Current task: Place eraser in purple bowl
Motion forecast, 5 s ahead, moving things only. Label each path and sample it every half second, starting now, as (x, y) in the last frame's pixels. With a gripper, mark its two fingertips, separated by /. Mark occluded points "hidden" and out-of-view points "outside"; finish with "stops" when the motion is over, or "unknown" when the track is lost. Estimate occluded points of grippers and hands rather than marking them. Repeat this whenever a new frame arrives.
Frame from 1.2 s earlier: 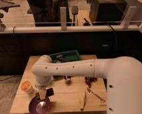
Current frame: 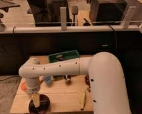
robot's right gripper: (36, 107)/(31, 92) (34, 108)/(29, 94) stops

